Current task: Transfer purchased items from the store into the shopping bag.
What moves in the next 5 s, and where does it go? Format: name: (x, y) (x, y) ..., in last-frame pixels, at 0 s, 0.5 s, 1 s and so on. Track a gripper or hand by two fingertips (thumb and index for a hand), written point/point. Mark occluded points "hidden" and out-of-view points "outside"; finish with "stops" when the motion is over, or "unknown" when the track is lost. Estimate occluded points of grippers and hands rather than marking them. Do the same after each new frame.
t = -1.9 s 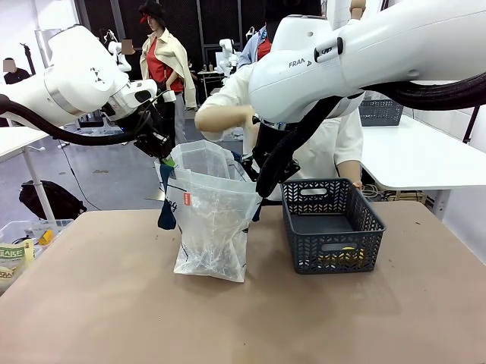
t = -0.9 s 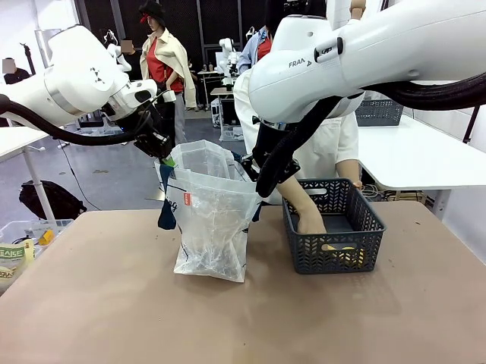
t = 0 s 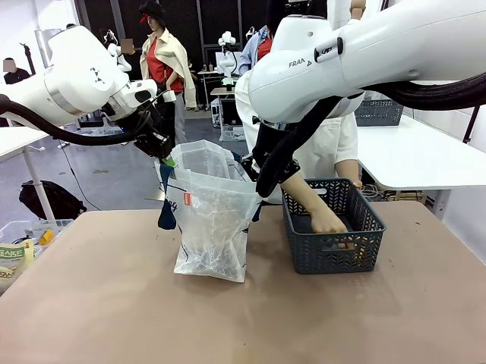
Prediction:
dark gray plastic basket: (332, 226) (332, 226) (332, 226) (332, 226) (332, 226) (332, 226) (332, 226) (332, 226) (328, 209) (349, 183) (367, 159)
small yellow item: (345, 252) (342, 228) (329, 219) hidden (229, 159) (216, 207) (214, 222) stops
hand on the left: (342, 244)/(352, 248) (341, 225)/(350, 231) (323, 204)/(329, 213) (281, 147)/(281, 157) (231, 148)/(230, 153) (229, 155)/(230, 157) (257, 133)/(251, 145) (277, 169)/(273, 190) (282, 174)/(279, 197) (298, 156)/(305, 166) (327, 138)/(335, 146)
hand on the right: (352, 182)/(361, 189) (352, 182)/(361, 189) (352, 182)/(361, 189) (352, 182)/(361, 189) (352, 182)/(361, 189) (352, 182)/(361, 189) (352, 182)/(360, 191) (355, 181)/(357, 195) (350, 166)/(349, 182) (349, 146)/(346, 161) (351, 130)/(347, 145)

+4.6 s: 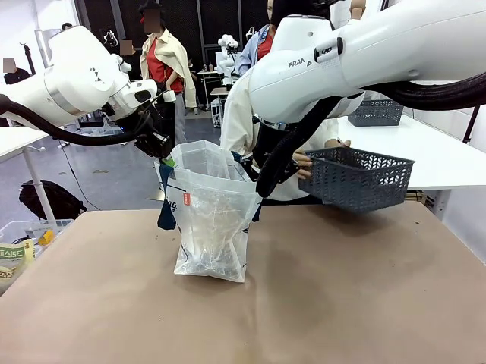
dark gray plastic basket: (355, 178) (370, 155) (370, 154) (364, 160) (354, 169) (344, 179) (336, 187) (338, 186) (345, 183) (360, 170) (376, 152)
hand on the left: (302, 152)/(311, 159) (333, 134)/(341, 143) (333, 134)/(340, 141) (332, 138)/(338, 146) (332, 144)/(337, 154) (331, 151)/(335, 161) (262, 130)/(260, 141) (255, 126)/(250, 133) (274, 137)/(275, 148) (322, 152)/(334, 170) (349, 140)/(364, 154)
hand on the right: (349, 143)/(345, 157) (352, 127)/(348, 142) (354, 130)/(348, 143) (353, 133)/(347, 148) (348, 139)/(346, 155) (344, 144)/(344, 162) (343, 149)/(342, 167) (344, 149)/(343, 168) (347, 147)/(346, 166) (354, 138)/(352, 155) (358, 127)/(358, 141)

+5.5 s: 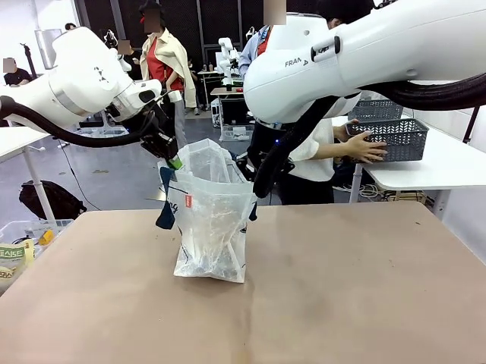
dark gray plastic basket: (386, 140) (414, 143) (424, 142) (424, 144) stops
hand on the left: (371, 133)/(387, 144) (404, 136)/(420, 146) (418, 134)/(434, 144) (416, 141)/(430, 150) (414, 148)/(426, 156) stops
hand on the right: (358, 121)/(363, 134) (380, 124)/(386, 136) (389, 122)/(395, 135) (387, 129)/(393, 140) (386, 135)/(392, 146) (386, 135)/(392, 146) (386, 135)/(392, 146) (386, 136)/(391, 146) (385, 136)/(390, 146) outside outside
robot's left gripper: (180, 168)/(179, 168) (189, 169)/(189, 169) (200, 163)/(199, 163) (200, 165)/(200, 165) (199, 164)/(199, 164) (200, 164)/(199, 164) (201, 159)/(200, 162) (203, 155)/(201, 164) (205, 158)/(202, 166) (210, 165)/(203, 171) (209, 168)/(208, 169)
robot's right gripper: (256, 194)/(255, 194) (244, 192)/(243, 192) (230, 186)/(229, 186) (213, 187)/(212, 188) (201, 192)/(200, 193) (195, 192)/(195, 193) (191, 195)/(190, 195) (188, 196)/(187, 197) stops

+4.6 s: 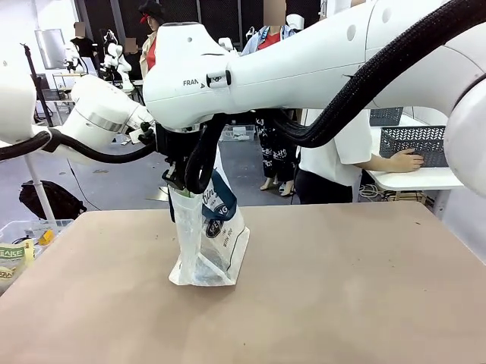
translucent shopping bag with blue handles: (207, 221) (207, 221) (207, 221) (207, 221) (207, 222) (207, 222) (201, 218) (159, 204) (105, 192) (91, 193) (78, 193)
hand on the right: outside outside outside outside outside (377, 128)/(379, 135) (371, 141)/(373, 149) (371, 145)/(374, 152) (371, 145)/(375, 153) stops
robot's left gripper: (211, 166)/(204, 171) (209, 169)/(208, 169) (209, 169)/(208, 169) (208, 169)/(208, 169) (207, 170)/(207, 171) (206, 171)/(205, 171) (202, 168)/(201, 168) (157, 153)/(156, 154) (80, 136)/(79, 136) (76, 140)/(76, 141) (70, 144)/(70, 145)
robot's right gripper: (185, 198)/(184, 198) (185, 198)/(184, 198) (188, 193)/(185, 195) (215, 168)/(192, 178) (336, 133)/(295, 136) (453, 171)/(407, 162) (450, 176)/(405, 165) stops

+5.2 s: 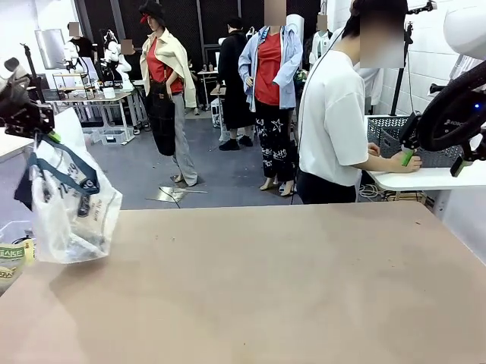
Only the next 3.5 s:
translucent shopping bag with blue handles: (72, 193) (52, 184) (52, 183) (48, 184) (53, 199) (55, 202) stops
robot's left gripper: (57, 141)/(56, 141) (46, 133)/(45, 133) (43, 133)/(43, 134) (47, 136)/(46, 136) (51, 129)/(42, 132) (64, 115)/(41, 124) (87, 114)/(59, 123) (134, 153)/(109, 158)

